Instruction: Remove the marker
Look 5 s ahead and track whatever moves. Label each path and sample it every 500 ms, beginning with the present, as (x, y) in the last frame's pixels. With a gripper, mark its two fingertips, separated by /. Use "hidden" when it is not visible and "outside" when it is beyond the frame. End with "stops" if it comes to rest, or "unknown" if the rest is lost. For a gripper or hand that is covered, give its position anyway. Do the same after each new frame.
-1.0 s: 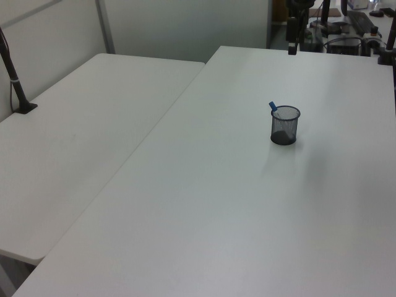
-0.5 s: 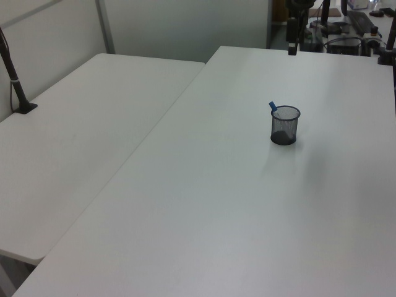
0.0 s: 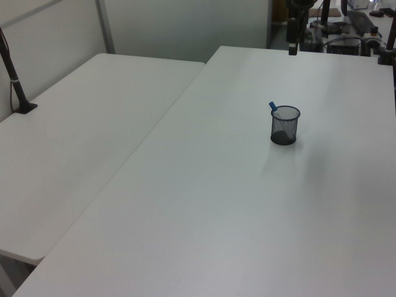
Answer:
white marker with blue cap: (282, 121) (282, 121) (282, 121) (282, 121) (282, 121) (281, 117) (282, 98) (282, 90) (273, 127) (265, 160) (262, 174)
gripper: (300, 43)/(293, 55) (301, 46)/(292, 58) (293, 66)/(287, 79) (278, 94)/(273, 104) (275, 105)/(273, 111) (272, 108)/(271, 111) (272, 84)/(271, 87) (275, 64)/(274, 66) (263, 111)/(262, 114) (257, 141)/(255, 146) (255, 141)/(252, 150)

